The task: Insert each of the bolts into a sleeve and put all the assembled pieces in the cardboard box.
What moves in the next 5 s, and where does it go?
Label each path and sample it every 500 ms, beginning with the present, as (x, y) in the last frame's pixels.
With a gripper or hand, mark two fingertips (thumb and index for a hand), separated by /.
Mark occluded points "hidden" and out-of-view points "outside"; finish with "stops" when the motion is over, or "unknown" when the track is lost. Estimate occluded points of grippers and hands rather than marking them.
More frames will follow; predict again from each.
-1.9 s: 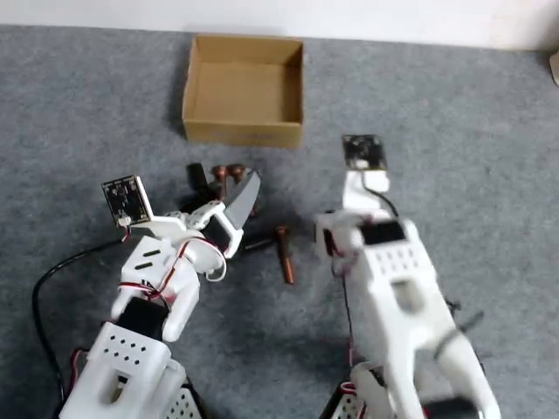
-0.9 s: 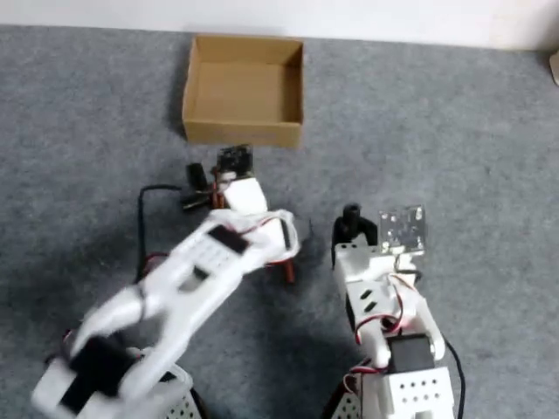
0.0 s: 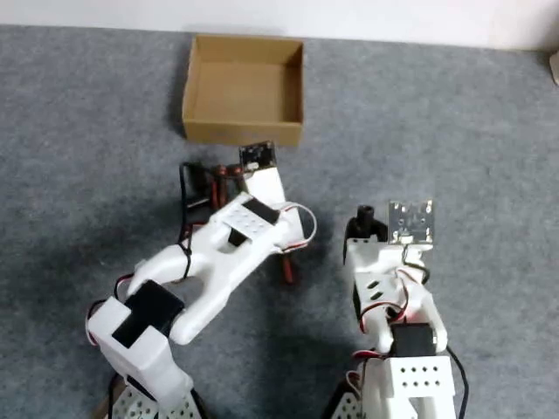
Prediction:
copper bolt: (285, 255) (276, 253) (258, 238) (258, 216) (258, 193) (268, 189) (269, 186) (277, 189) (278, 190) (278, 191) (266, 185)
black sleeve: (365, 221) (365, 219) (358, 215) (330, 216) (301, 218) (293, 218) (290, 219) stops
left gripper: (267, 246)/(293, 242) (268, 241)/(281, 240) (249, 224)/(264, 222) (245, 202)/(263, 198) (241, 179)/(262, 174) (252, 173)/(272, 168) (253, 168)/(273, 162) (260, 171)/(281, 166) (262, 172)/(282, 167) (262, 173)/(282, 168) (250, 168)/(270, 162)
right gripper: (353, 220)/(375, 221) (353, 218)/(375, 219) (346, 214)/(368, 214) (318, 216)/(339, 213) (290, 219)/(309, 212) (282, 220)/(301, 212) (278, 222)/(298, 213) stops

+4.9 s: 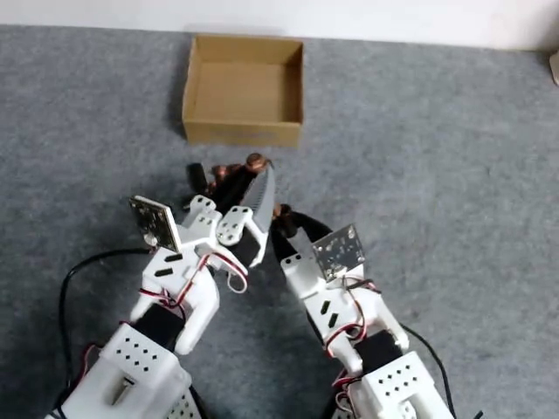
copper bolt: (266, 185) (267, 185) (277, 191) (283, 210) (287, 218) (291, 221) (293, 223) (303, 231) (306, 181) (311, 90) (310, 66)
black sleeve: (286, 221) (286, 221) (285, 224) (285, 223) (288, 221) (291, 221) (292, 221) (302, 230) (304, 180) (310, 88) (309, 64)
left gripper: (250, 168)/(270, 162) (251, 168)/(271, 162) (263, 174)/(281, 169) (269, 192)/(286, 188) (271, 200)/(293, 199) (263, 200)/(300, 200) (250, 194)/(277, 195) (220, 183)/(232, 182) (192, 178)/(200, 174) (184, 178)/(191, 173) (183, 178)/(191, 174)
right gripper: (274, 224)/(294, 214) (274, 224)/(294, 214) (274, 226)/(293, 217) (275, 226)/(294, 216) (277, 224)/(296, 215) (280, 222)/(299, 213) (280, 221)/(300, 213) (290, 231)/(311, 223) (292, 183)/(314, 176) (300, 93)/(320, 88) (302, 69)/(320, 65)
hand on the right: outside outside outside outside outside outside outside outside outside (346, 389)/(367, 371) (326, 394)/(345, 371)

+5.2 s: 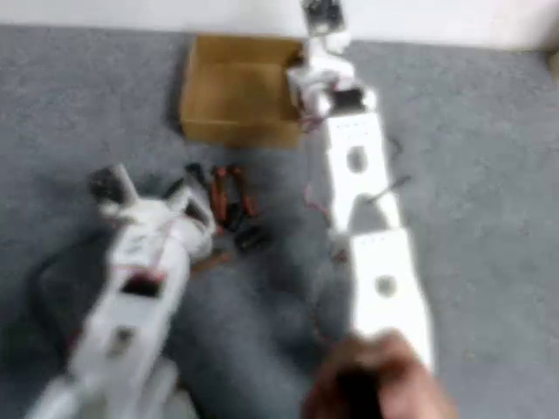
copper bolt: (306, 74) (307, 73) (307, 75) (306, 85) (281, 107) (266, 115) (268, 113) (276, 116) (308, 124) (336, 120) (335, 120)
black sleeve: (305, 72) (307, 72) hidden hidden (280, 107) (266, 115) (268, 113) (276, 116) (308, 124) (336, 120) (335, 120)
cardboard box: (244, 91) (244, 91) (244, 87) (245, 86) (246, 88) (248, 93) (248, 93) (256, 94) (287, 103) (298, 106) (298, 106)
right gripper: (297, 77)/(315, 72) (299, 79)/(317, 73) (299, 80)/(317, 76) (298, 90)/(316, 86) (297, 91)/(323, 86) (306, 97)/(332, 93) (303, 107)/(329, 102) (311, 108)/(337, 104) (341, 108)/(368, 107) (348, 107)/(374, 106) (350, 67)/(379, 67)
hand on the right: (313, 397)/(330, 371) (299, 386)/(318, 375) (297, 388)/(316, 381) (297, 397)/(314, 388) (299, 403)/(307, 375) (318, 397)/(325, 358) (301, 395)/(317, 374) (353, 400)/(374, 390) (434, 402)/(454, 397) (384, 414)/(402, 397) outside

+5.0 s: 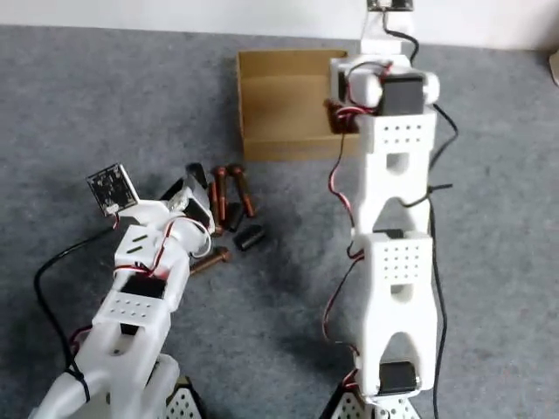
left gripper: (183, 178)/(191, 174) (183, 177)/(191, 174) (183, 180)/(192, 176) (183, 182)/(192, 180) (182, 196)/(192, 194) (183, 206)/(194, 204) (202, 192)/(213, 192) (213, 182)/(231, 184) (208, 183)/(227, 185) (204, 184)/(223, 185) (202, 189)/(223, 189)
right gripper: (350, 67)/(379, 67) (387, 86)/(417, 89) (371, 209)/(395, 210) (343, 260)/(358, 257) (340, 266)/(351, 262) stops

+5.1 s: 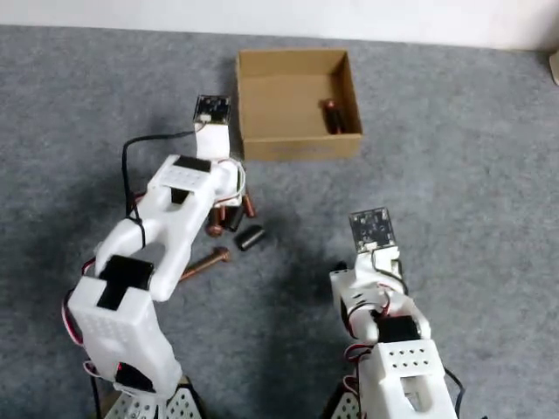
left gripper: (203, 190)/(224, 190) (205, 189)/(229, 189) (205, 189)/(229, 189) (205, 188)/(225, 188) (204, 188)/(222, 188) (200, 185)/(216, 185) (191, 180)/(206, 178) (165, 173)/(179, 168) (140, 167)/(153, 160) stops
right gripper: (337, 266)/(347, 263) (337, 266)/(347, 263) (283, 250)/(292, 245) (270, 254)/(281, 234) (257, 258)/(270, 222) (249, 260)/(263, 215) (248, 259)/(261, 215) (246, 259)/(258, 215) (244, 258)/(252, 214) (240, 255)/(246, 214) (244, 256)/(248, 220)

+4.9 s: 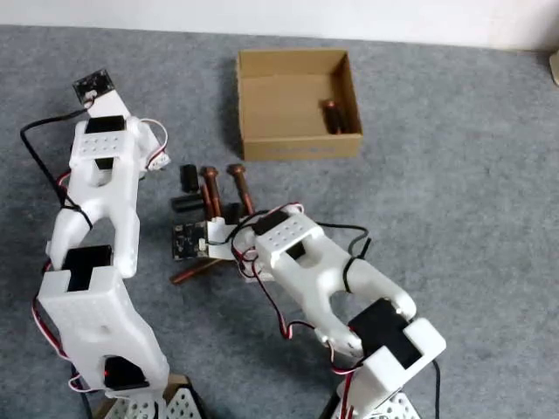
left gripper: (137, 168)/(150, 161) (137, 168)/(150, 161) (137, 168)/(150, 161) (137, 168)/(150, 161) (137, 168)/(150, 161) (137, 168)/(150, 161) (137, 168)/(150, 161) (137, 168)/(150, 161) (154, 172)/(168, 166) (176, 178)/(191, 173) (197, 183)/(214, 180)
right gripper: (244, 257)/(247, 220) (245, 256)/(252, 223) (241, 252)/(253, 223) (235, 250)/(250, 225) (232, 248)/(250, 224) (234, 240)/(253, 220) (241, 242)/(256, 227) (251, 230)/(266, 217) (268, 240)/(283, 228) (287, 257)/(302, 245) (306, 274)/(321, 262)

